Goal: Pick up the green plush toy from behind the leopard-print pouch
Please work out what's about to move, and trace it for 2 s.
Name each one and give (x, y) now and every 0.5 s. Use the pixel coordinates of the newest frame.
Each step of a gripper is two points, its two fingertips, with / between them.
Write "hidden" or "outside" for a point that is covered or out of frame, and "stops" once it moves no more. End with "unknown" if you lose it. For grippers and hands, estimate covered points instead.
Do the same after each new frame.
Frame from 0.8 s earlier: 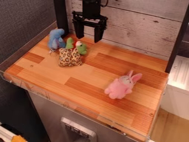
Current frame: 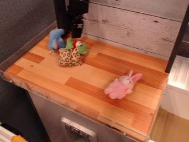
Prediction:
black robot gripper: (69, 33)/(76, 38) (67, 33)/(74, 38) (65, 34)/(72, 39) (64, 35)/(70, 40) (64, 37)/(69, 41)

